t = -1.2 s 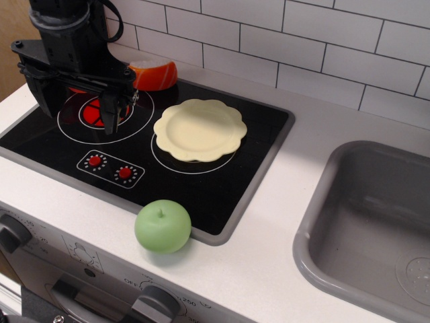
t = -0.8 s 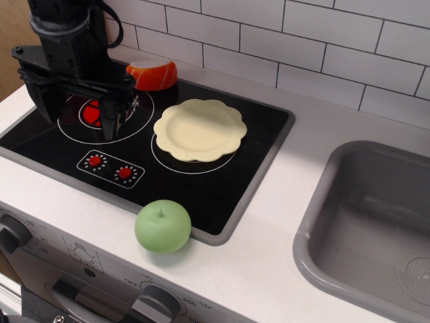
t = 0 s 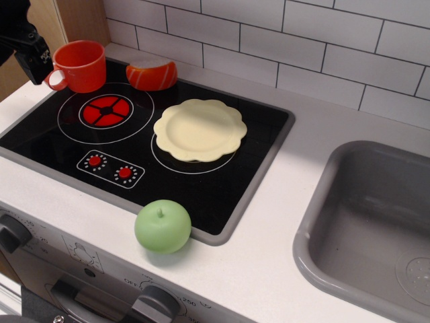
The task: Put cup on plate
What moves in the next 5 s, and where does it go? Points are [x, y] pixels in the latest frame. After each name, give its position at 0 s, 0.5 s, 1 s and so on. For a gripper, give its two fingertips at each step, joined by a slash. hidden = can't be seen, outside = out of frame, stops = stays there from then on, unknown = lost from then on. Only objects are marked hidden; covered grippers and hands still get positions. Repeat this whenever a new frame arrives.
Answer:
red cup: [79, 67] [79, 67] [79, 67] [79, 65] [85, 63] [110, 68] [167, 95] [200, 109] [203, 112] stops
black robot gripper: [0, 70]/[37, 85] [13, 72]/[48, 89] [27, 74]/[59, 94] [37, 81]/[59, 95] [47, 86]/[59, 93] [68, 92]/[81, 100] [122, 118]/[134, 125] [156, 131]/[168, 140] [146, 119]/[169, 134] [113, 90]/[148, 108] [93, 73]/[136, 92]

